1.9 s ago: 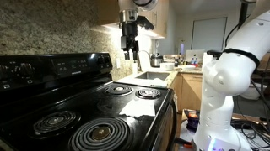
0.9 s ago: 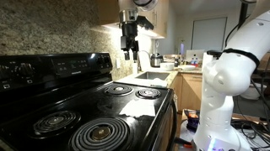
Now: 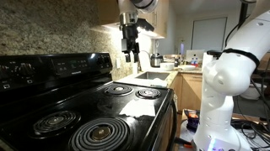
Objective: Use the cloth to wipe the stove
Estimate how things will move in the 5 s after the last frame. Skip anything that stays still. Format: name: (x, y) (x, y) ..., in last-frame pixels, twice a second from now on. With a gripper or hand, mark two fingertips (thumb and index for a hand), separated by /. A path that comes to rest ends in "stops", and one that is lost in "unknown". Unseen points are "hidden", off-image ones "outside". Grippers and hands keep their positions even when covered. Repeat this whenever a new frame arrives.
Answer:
gripper: (136, 62)/(129, 62) (135, 69)/(127, 72) (141, 80)/(137, 82) (143, 89)/(142, 89) (144, 99)/(143, 99) (144, 106)/(144, 107) (124, 115)/(124, 117) (118, 110)/(118, 111) (123, 91)/(122, 91) (141, 88)/(140, 90) (133, 102)/(129, 109)

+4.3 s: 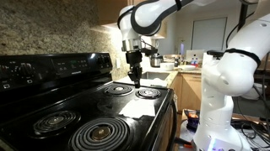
white cloth: (138, 108) (138, 108) (138, 108) (138, 108) (138, 108) (138, 108) (138, 108) (134, 109) (129, 110) (125, 110) (119, 108)
gripper: (138, 87)/(138, 88) (134, 99)/(131, 104) (137, 99)/(130, 108) (141, 96)/(135, 104) (141, 96)/(135, 104) (142, 97)/(136, 105) (143, 100)/(137, 109) (140, 106)/(136, 114) (133, 114)/(131, 118) (124, 112)/(124, 113) (115, 106)/(114, 107)

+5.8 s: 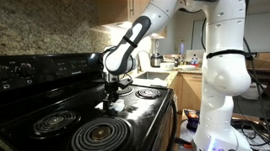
white cloth: (111, 105) (113, 110) (121, 109) (119, 109) (108, 107) (94, 104) (90, 105) (88, 106) (93, 110) (99, 112) (103, 109)
gripper: (112, 111)/(111, 111) (114, 118)/(113, 118) (122, 115)/(122, 116) (121, 115)/(121, 116) (110, 111)/(109, 112) (96, 106)/(95, 107) (89, 106)/(88, 107) (90, 110)/(89, 111) (93, 117)/(92, 117) (104, 119)/(103, 120) (107, 116)/(106, 117)

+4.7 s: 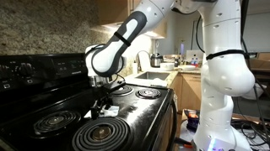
white cloth: (103, 112) (104, 107) (102, 102) (100, 97) (97, 93) (99, 95) (100, 97) (108, 100) (120, 101) (133, 100) (139, 99)
human hand: outside (267, 50)/(262, 51) (264, 50)/(258, 51) (259, 51)/(252, 51) (256, 51)/(249, 51) (265, 46)/(260, 47) outside outside outside outside outside
gripper: (106, 119)/(105, 119) (107, 111)/(106, 112) (104, 104)/(103, 105) (100, 97)/(99, 98) (101, 94)/(100, 94) (102, 99)/(101, 100) (101, 101)/(100, 101) (109, 105)/(108, 106) (123, 107)/(122, 108) (139, 102)/(138, 103) (142, 95)/(141, 96)

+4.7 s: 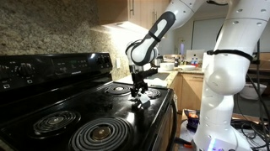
white cloth: (140, 99) (138, 99) (136, 99) (117, 100) (95, 102) (86, 105) (82, 109) (89, 108) (102, 104) (116, 100) (127, 95)
gripper: (142, 98)/(141, 99) (142, 95)/(141, 95) (139, 99)/(138, 100) (120, 101)/(120, 102) (98, 103)/(97, 103) (81, 104)/(80, 105) (81, 112)/(80, 113) (88, 116)/(87, 117) (102, 116)/(101, 117) (119, 104)/(118, 105) (129, 98)/(128, 99)

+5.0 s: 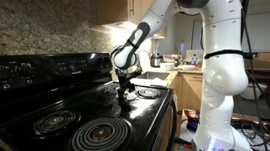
white cloth: (127, 95) (133, 93) (136, 92) (140, 89) (140, 88) (136, 87) (135, 88) (136, 88) (138, 88) (139, 87) (136, 85)
human hand: outside outside (268, 60)/(266, 61) (264, 49)/(258, 49) (261, 51)/(255, 51) (260, 47)/(254, 48) outside outside outside outside outside
gripper: (129, 98)/(128, 99) (137, 96)/(136, 96) (140, 95)/(139, 95) (142, 89)/(142, 89) (143, 89)/(142, 89) (139, 88)/(138, 88) (136, 87)/(136, 88) (140, 91)/(140, 91) (141, 91)/(140, 91) (142, 89)/(141, 90) (142, 88)/(141, 88)

